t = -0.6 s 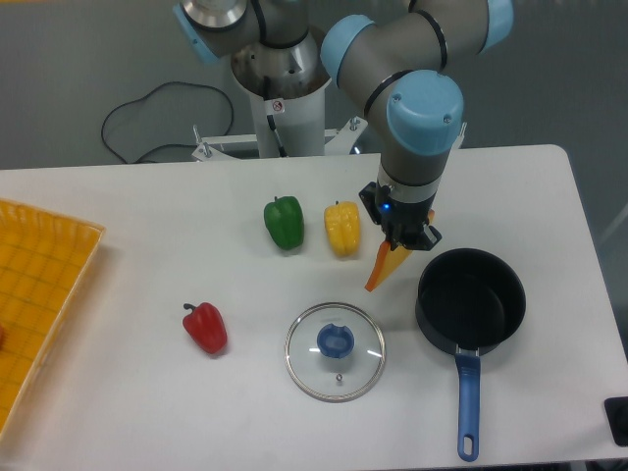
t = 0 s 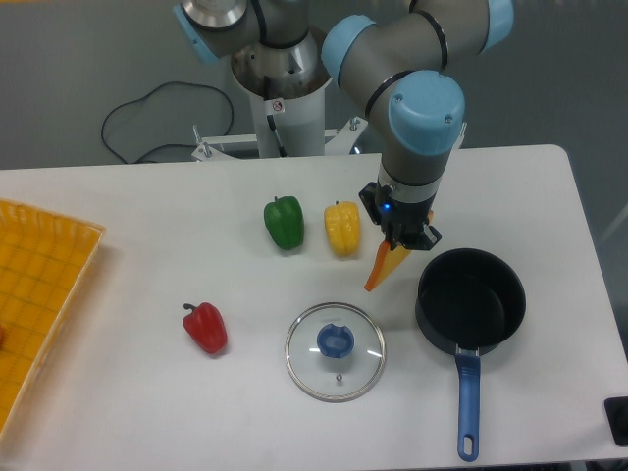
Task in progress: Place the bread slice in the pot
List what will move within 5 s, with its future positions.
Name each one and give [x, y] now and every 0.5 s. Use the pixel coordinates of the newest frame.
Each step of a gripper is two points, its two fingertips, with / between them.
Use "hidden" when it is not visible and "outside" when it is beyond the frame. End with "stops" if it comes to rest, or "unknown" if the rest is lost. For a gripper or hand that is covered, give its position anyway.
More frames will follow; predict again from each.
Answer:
bread slice: [397, 253] [407, 263] [420, 271] [434, 275] [446, 278] [451, 281] [454, 283] [455, 284] [465, 287] [487, 290] [500, 290]
gripper: [394, 246]/[388, 241] [403, 254]/[396, 249] [430, 256]/[422, 252] [446, 261]/[439, 257] [448, 267]/[440, 263] [453, 273]/[445, 269] [457, 273]/[449, 269] [457, 275]/[449, 271] [460, 278]/[452, 273] [492, 279]/[484, 276] [508, 279]/[498, 275]

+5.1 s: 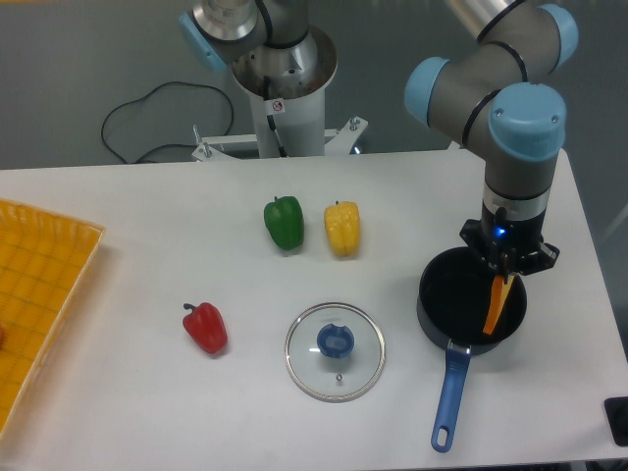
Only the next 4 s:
bread slice: [501, 290] [494, 292] [486, 294] [476, 296] [467, 299] stops
gripper: [507, 279]/[498, 276] [506, 283]/[496, 279] [494, 289]/[484, 285] [512, 294]/[465, 274] [505, 293]/[451, 268] [509, 292]/[455, 267] [510, 302]/[458, 276] [513, 307]/[460, 282] [517, 310]/[463, 284]

